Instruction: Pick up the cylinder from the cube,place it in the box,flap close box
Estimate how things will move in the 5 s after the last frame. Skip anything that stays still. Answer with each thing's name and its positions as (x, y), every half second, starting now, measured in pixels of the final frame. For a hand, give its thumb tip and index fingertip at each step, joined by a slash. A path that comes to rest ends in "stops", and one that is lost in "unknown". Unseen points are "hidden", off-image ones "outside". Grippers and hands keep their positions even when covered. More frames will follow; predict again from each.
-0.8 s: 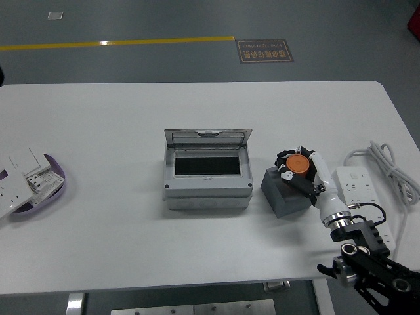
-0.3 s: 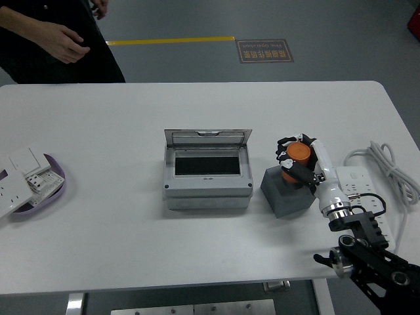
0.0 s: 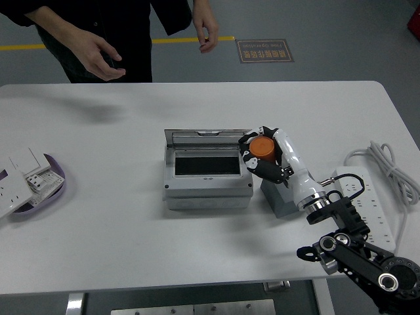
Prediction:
orange cylinder: (263, 152) (214, 170) (215, 158) (213, 161) (199, 169) hidden hidden hidden hidden hidden hidden
transparent box lid: (208, 138) (208, 138) (208, 133) (207, 130) (207, 130) (207, 132) (206, 133) (206, 138) (209, 156) (210, 165) (210, 165)
white and black robot hand: (245, 156)/(240, 140) (197, 184)/(189, 167) (202, 169)/(196, 150) (199, 173)/(193, 154) (180, 177)/(184, 147) (175, 144)/(186, 105) (180, 131)/(191, 91) (190, 154)/(194, 121) (196, 171)/(199, 140) (234, 145)/(240, 123) (292, 115)/(290, 93)
human hand on the left: (121, 59)/(125, 72) (180, 119)/(166, 147) (182, 119)/(166, 143) (180, 116)/(166, 144) (181, 116)/(166, 144) (182, 117)/(166, 144) (182, 117)/(165, 144) (182, 119)/(166, 145) (165, 105)/(151, 130) (62, 69)/(60, 89) outside
human hand on the right: (202, 43)/(201, 51) (227, 123)/(249, 146) (236, 119)/(250, 143) (233, 116)/(248, 144) (233, 116)/(248, 144) (234, 116)/(248, 145) (235, 116)/(249, 145) (235, 117)/(251, 143) (231, 111)/(243, 130) outside outside

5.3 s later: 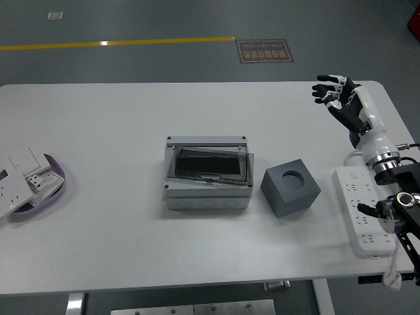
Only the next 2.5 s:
white and black robot hand: (327, 104)/(317, 77) (337, 111)/(327, 85) (337, 125)/(330, 100) (332, 127)/(326, 103) (329, 125)/(323, 101) (329, 123)/(323, 98)

